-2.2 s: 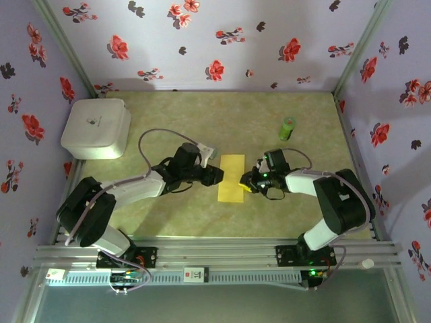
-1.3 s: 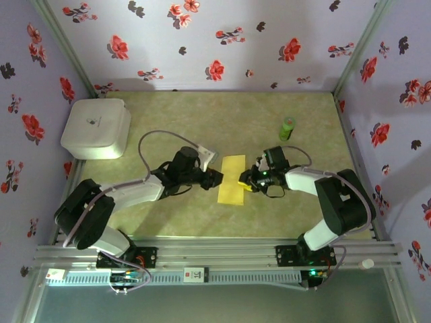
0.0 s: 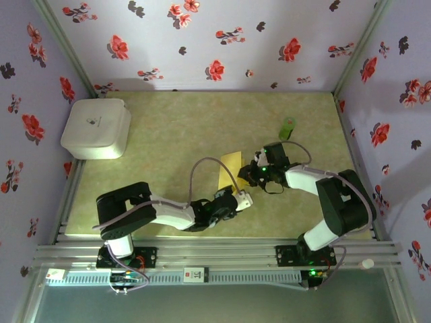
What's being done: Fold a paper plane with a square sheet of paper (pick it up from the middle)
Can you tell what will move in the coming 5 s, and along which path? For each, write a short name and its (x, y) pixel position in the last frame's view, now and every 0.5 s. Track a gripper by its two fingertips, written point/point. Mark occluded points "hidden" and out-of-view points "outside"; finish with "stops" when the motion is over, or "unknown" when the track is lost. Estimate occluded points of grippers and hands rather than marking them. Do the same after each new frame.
robot's left gripper: (235, 189)/(240, 200) (238, 191)/(239, 194) (237, 194)/(237, 194) (234, 187)/(234, 187) (235, 188)/(235, 189) (235, 189)/(235, 189) (234, 187)/(234, 187) (233, 185)/(233, 185) (233, 184)/(233, 184) (230, 182)/(230, 182) (227, 183)/(227, 183)
robot's right gripper: (238, 177)/(239, 178) (238, 176)/(240, 177) (241, 174)/(245, 178) (251, 180)/(254, 183) (241, 194)/(241, 194) (239, 197)/(239, 197) (240, 195)/(240, 195) stops

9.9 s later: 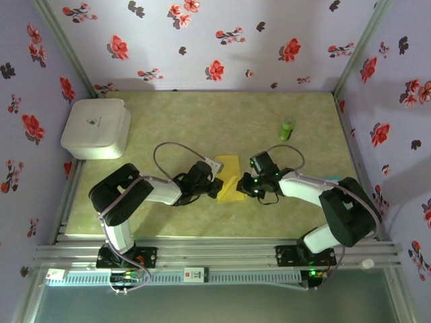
robot's right gripper: (239, 189)/(240, 190) (230, 180)/(230, 180) (227, 182)/(227, 182) (229, 186)/(229, 186) (229, 176)/(229, 176) (233, 180)/(233, 180) (237, 178)/(237, 178) (239, 170)/(239, 170) (227, 180)/(227, 180) stops

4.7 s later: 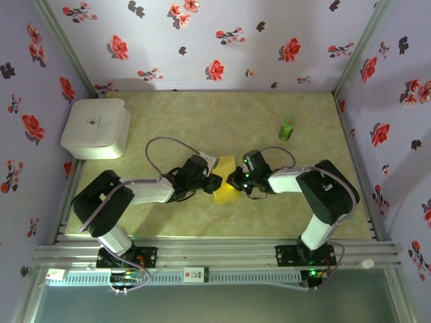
robot's left gripper: (215, 177)/(220, 179) (225, 182)/(226, 182) (226, 193)/(226, 193) (225, 195)/(225, 195) (224, 197)/(224, 197) (221, 198)/(221, 198) (215, 204)/(216, 204) (225, 189)/(225, 189) (222, 194)/(222, 194) stops

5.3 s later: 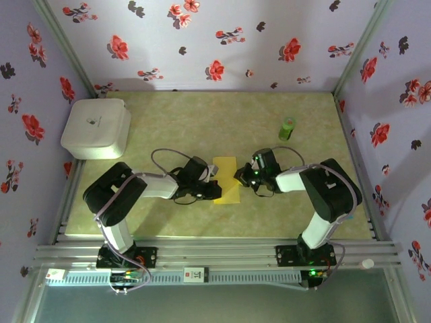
robot's left gripper: (221, 195)/(221, 195) (221, 195)/(221, 195) (220, 195)/(220, 195) (228, 187)/(229, 187) (228, 189)/(228, 189) (220, 196)/(220, 196) (211, 203)/(211, 203) (222, 187)/(222, 187) (221, 191)/(221, 191) stops
robot's right gripper: (235, 177)/(235, 177) (230, 174)/(230, 174) (232, 182)/(232, 182) (232, 182)/(232, 182) (232, 182)/(232, 182) (232, 182)/(232, 182) (232, 182)/(232, 182) (232, 181)/(232, 181) (233, 181)/(233, 181) (228, 185)/(228, 185) (240, 173)/(240, 173)

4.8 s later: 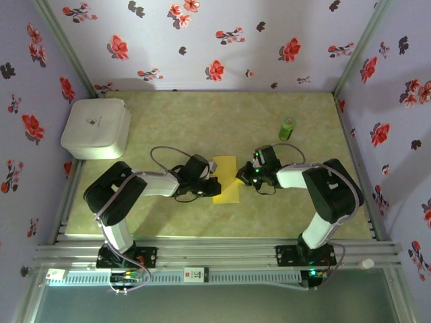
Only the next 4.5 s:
yellow paper: (226, 180) (225, 180) (224, 181) (223, 181) (223, 180) (222, 180) (222, 180) (222, 180) (224, 178) (232, 173)
robot's left gripper: (221, 191)/(221, 191) (217, 189)/(217, 189) (215, 188)/(215, 188) (216, 188)/(216, 188) (216, 189)/(216, 189) (216, 189)/(216, 189) (217, 189)/(217, 189) (217, 188)/(217, 188) (216, 189)/(217, 189) (203, 174)/(205, 174)
robot's right gripper: (237, 177)/(237, 177) (236, 173)/(237, 174) (235, 192)/(239, 194) (233, 198)/(237, 201) (229, 194)/(234, 198) (228, 186)/(234, 190) (228, 180)/(233, 184) (231, 181)/(234, 183) (231, 181)/(232, 182) (240, 171)/(240, 171)

